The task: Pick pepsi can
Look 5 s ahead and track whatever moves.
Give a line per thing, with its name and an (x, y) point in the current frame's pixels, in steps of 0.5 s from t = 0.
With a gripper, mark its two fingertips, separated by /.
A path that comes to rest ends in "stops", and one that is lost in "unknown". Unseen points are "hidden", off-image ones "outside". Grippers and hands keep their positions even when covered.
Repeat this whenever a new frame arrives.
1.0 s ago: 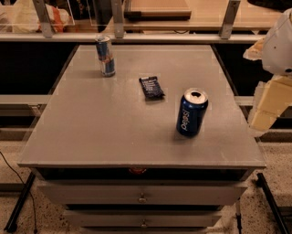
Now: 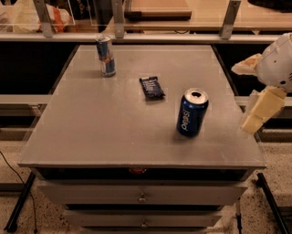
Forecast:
blue Pepsi can: (192, 112) (192, 112) (192, 112) (192, 112) (192, 112) (192, 112) (192, 112) (192, 114) (190, 117) (191, 116) (196, 107)
robot gripper: (232, 69)/(244, 132) (222, 77)/(232, 136) (216, 80)/(226, 138) (210, 83)/(221, 141) (204, 85)/(217, 144) (199, 86)/(215, 146) (194, 90)/(207, 141) (193, 97)/(196, 130) (192, 99)/(194, 128) (193, 97)/(194, 127) (197, 89)/(199, 118)

